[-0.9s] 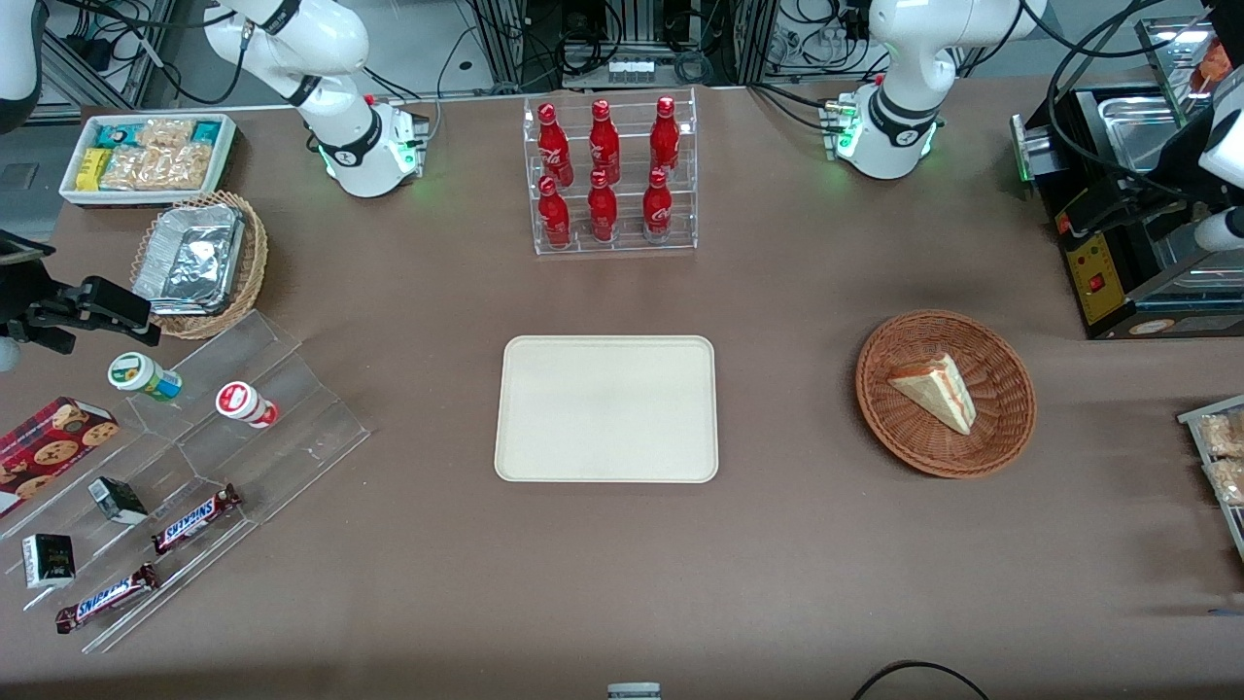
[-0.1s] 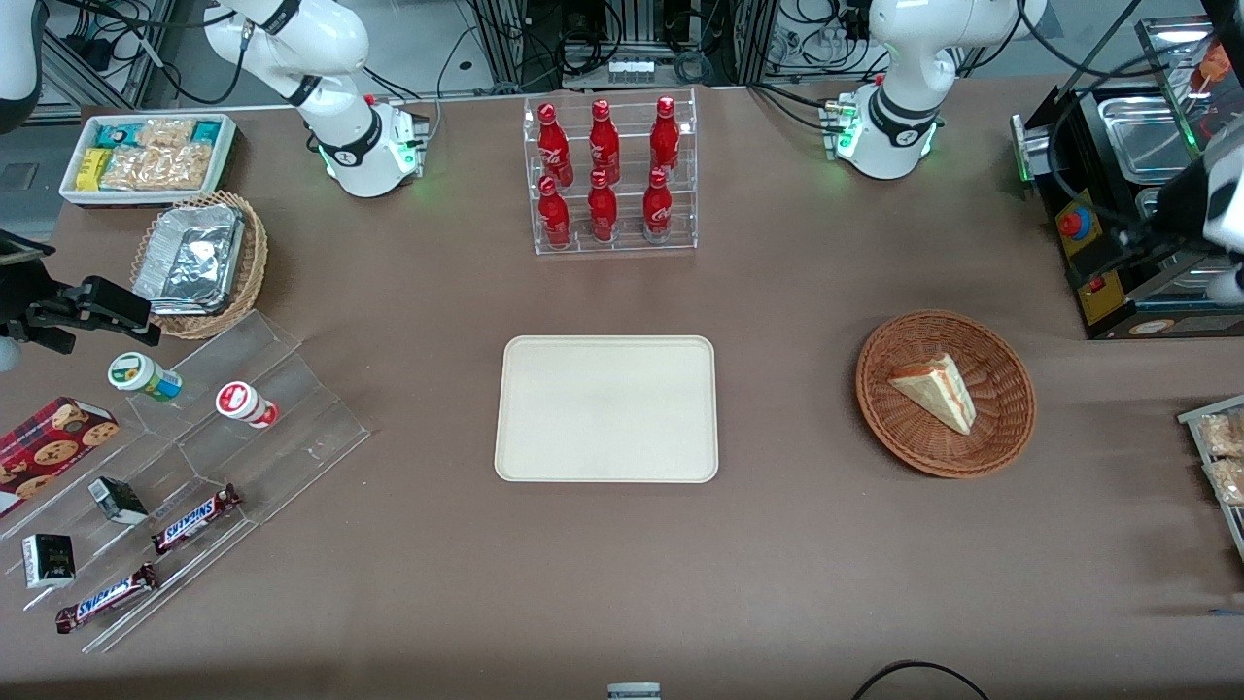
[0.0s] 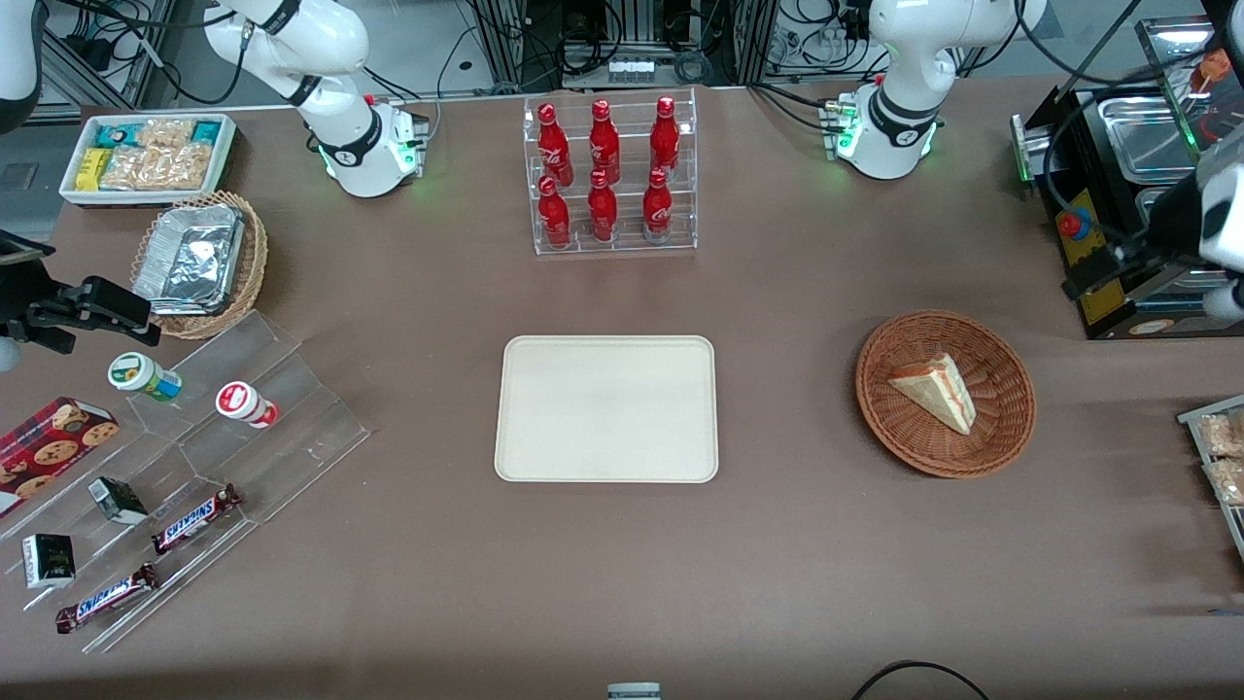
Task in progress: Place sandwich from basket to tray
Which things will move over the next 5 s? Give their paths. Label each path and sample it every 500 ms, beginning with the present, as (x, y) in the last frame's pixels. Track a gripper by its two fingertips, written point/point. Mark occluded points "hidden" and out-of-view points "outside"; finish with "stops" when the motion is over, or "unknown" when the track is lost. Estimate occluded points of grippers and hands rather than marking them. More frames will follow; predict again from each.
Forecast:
triangular sandwich: (937, 391) (937, 391) (937, 391) (937, 391) (937, 391) (941, 390) (949, 388) (901, 382) (800, 380) (690, 406) (667, 414)
gripper: (1071, 294)/(1139, 266) (1012, 365)/(1059, 323) (951, 395)/(984, 353) (945, 391)/(973, 347) (936, 400)/(961, 358) (925, 402)/(946, 362) (933, 388)/(942, 373) (919, 365)/(927, 356) (782, 341)/(791, 336) (676, 379)/(685, 376) (658, 387)/(667, 386)

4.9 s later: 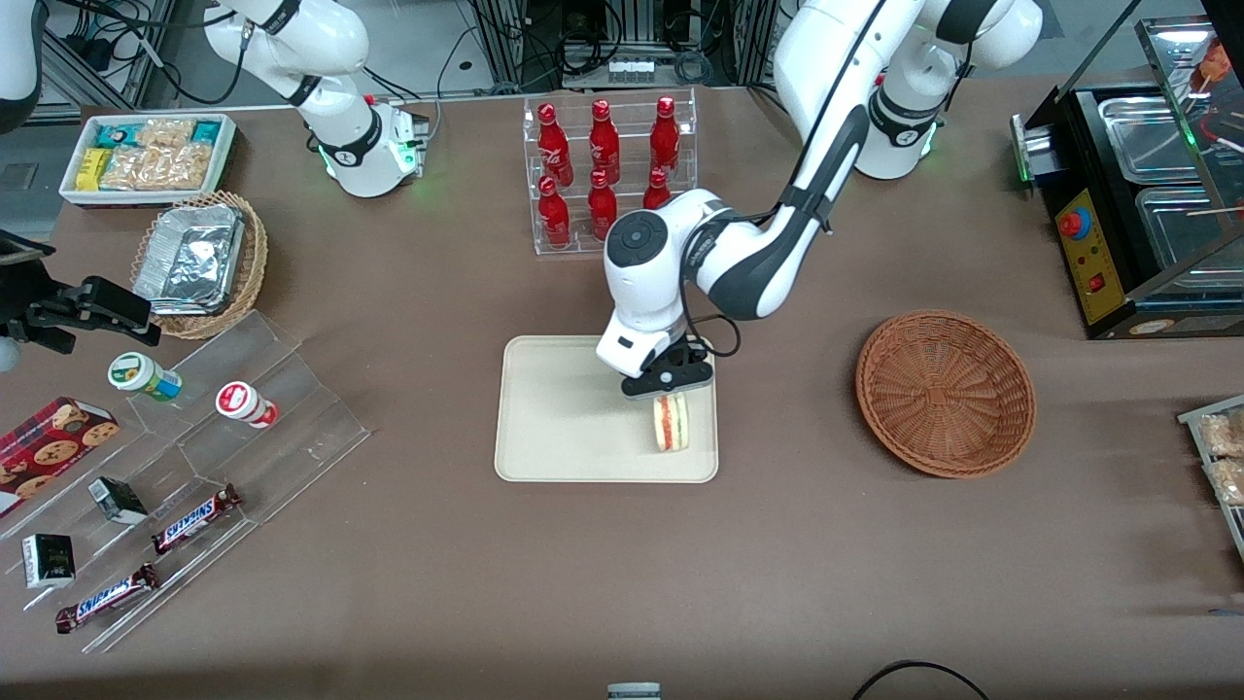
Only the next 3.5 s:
gripper: (664, 387)/(673, 385) (646, 388)/(655, 386) (646, 389)/(661, 387) (636, 390)/(690, 378) (744, 330)/(812, 304) (913, 272)/(990, 247) (1052, 224)/(1133, 210) (1034, 244)/(1114, 234)

